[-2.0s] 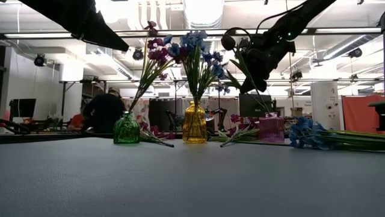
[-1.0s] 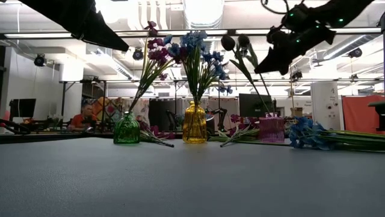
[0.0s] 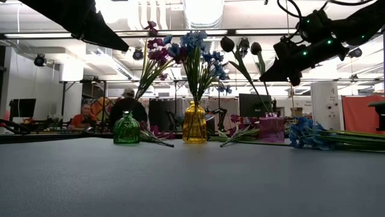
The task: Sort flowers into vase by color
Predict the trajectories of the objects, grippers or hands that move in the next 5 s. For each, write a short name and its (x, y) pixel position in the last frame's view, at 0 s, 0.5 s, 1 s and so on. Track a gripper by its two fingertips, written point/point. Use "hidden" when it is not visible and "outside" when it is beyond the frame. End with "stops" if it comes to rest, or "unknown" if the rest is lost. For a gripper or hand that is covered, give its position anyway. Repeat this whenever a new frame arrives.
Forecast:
small dark tulip: (263, 77) (263, 80) (257, 85) (253, 89) stops
robot's left gripper: (127, 49)/(128, 49) (127, 49)/(128, 49) (127, 49)/(128, 49) (127, 49)/(128, 49) (128, 48)/(129, 46) (143, 58)/(144, 55) (178, 64)/(181, 64) (211, 94)/(221, 97) (217, 120)/(231, 124) (225, 135)/(239, 139) (225, 142)/(234, 144)
robot's right gripper: (261, 79)/(261, 80) (260, 79)/(262, 81) (261, 82)/(264, 86) (271, 81)/(274, 85) (280, 76)/(284, 82) (291, 72)/(294, 81) (307, 70)/(310, 80) (306, 72)/(308, 81) (303, 75)/(305, 83) (303, 80)/(306, 88) (303, 82)/(306, 89)

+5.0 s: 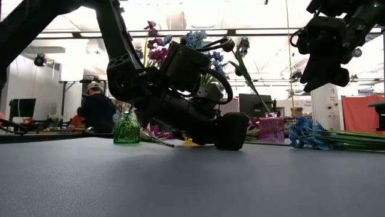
purple flower bunch: (248, 130) (250, 128) (250, 127) (250, 125) (244, 116) (231, 108) hidden hidden (214, 0) (218, 0) (218, 0)
large dark tulip: (246, 75) (246, 75) (252, 73) (258, 70) stops
pink ribbed glass vase: (271, 128) (271, 128) (277, 128) (283, 128) stops
robot's left gripper: (225, 142)/(234, 144) (227, 143)/(228, 143) (221, 132)/(222, 132) (207, 119)/(207, 119) (189, 90)/(189, 90) (161, 71)/(161, 71) (143, 28)/(143, 28) outside (164, 1)/(164, 0) (182, 8)/(182, 8) (180, 16)/(180, 15)
robot's right gripper: (303, 82)/(306, 89) (302, 81)/(305, 89) (301, 80)/(304, 88) (301, 80)/(304, 88) (303, 79)/(305, 87) (307, 75)/(309, 84) (301, 65)/(299, 75) (287, 59)/(284, 68) (246, 26)/(242, 35) outside/(214, 15) outside/(194, 8)

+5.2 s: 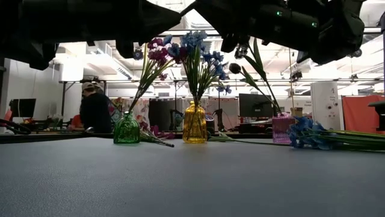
purple flower bunch: (217, 0) (211, 0) (213, 1) (215, 2) (217, 3) (217, 2) (202, 1) (158, 0) (121, 0) (113, 0) (110, 0)
robot's left gripper: (179, 20)/(179, 18) (176, 30)/(179, 21) (181, 20)/(185, 4) (203, 22)/(211, 9) (217, 22)/(226, 11) (220, 22)/(221, 20) (212, 17)/(212, 16) outside (125, 3)/(126, 3) (120, 10)/(120, 9) (120, 10)/(120, 9)
robot's right gripper: outside/(195, 4) (196, 5)/(196, 5) (205, 36)/(205, 36) (206, 40)/(206, 40) (206, 41)/(206, 41) (206, 41)/(206, 41) (209, 28)/(208, 37) (226, 11)/(224, 24) (226, 13)/(223, 25) (226, 17)/(222, 27) (220, 3)/(217, 13)

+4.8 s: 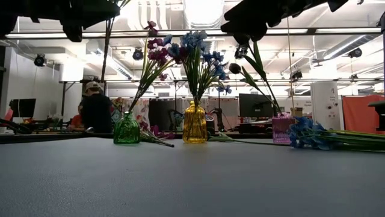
purple flower bunch: (113, 0) (105, 0) (102, 0) (121, 7) (131, 26) (137, 36) (139, 41) (142, 47) (145, 51) (146, 57) (146, 60)
robot's left gripper: (120, 10)/(120, 10) (115, 7)/(115, 7) outside (125, 32)/(125, 32) (135, 51)/(135, 51) (139, 57)/(140, 57) (141, 65)/(142, 65) (143, 71)/(143, 71) (142, 72)/(144, 71) (140, 83)/(145, 81) (129, 89)/(134, 86)
robot's right gripper: (225, 18)/(222, 28) outside outside outside outside outside outside/(217, 0) outside/(217, 0) outside/(217, 0) outside/(218, 3) outside/(219, 4)

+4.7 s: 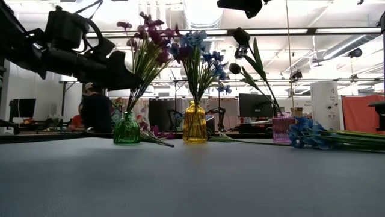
blue flower bunch: (334, 136) (334, 136) (334, 136) (334, 136) (334, 136) (334, 136) (334, 136) (334, 136) (334, 136) (334, 130) (322, 101)
robot's left gripper: (138, 86)/(143, 84) (124, 86)/(128, 82) (116, 71)/(118, 67) (106, 73)/(105, 67) (103, 81)/(102, 76) (100, 73)/(96, 65) (100, 74)/(96, 67) (100, 74)/(96, 68) (100, 75)/(96, 69) (103, 73)/(98, 66) (105, 70)/(101, 62)
robot's right gripper: outside/(219, 4) outside/(219, 6) (232, 31)/(234, 43) (239, 61)/(244, 70) (232, 86)/(237, 94) (307, 93)/(310, 101) (368, 98)/(370, 100) outside outside outside (370, 112)/(370, 112)

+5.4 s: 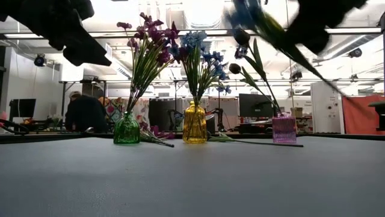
blue flower bunch: (273, 33) (229, 0) (214, 8) (205, 26) (203, 38) (202, 48) (200, 52) (199, 52) (199, 55) (198, 57) (196, 61)
robot's left gripper: (110, 63)/(105, 55) (120, 57)/(116, 47) (127, 60)/(126, 51) stops
robot's right gripper: (277, 46)/(277, 47) outside (201, 19)/(202, 19) (200, 34)/(201, 34) (198, 41)/(199, 41) (198, 55)/(198, 55) (196, 58)/(197, 58) (194, 59)/(195, 59) (191, 57)/(197, 57) (193, 50)/(201, 51) (191, 55)/(195, 55)

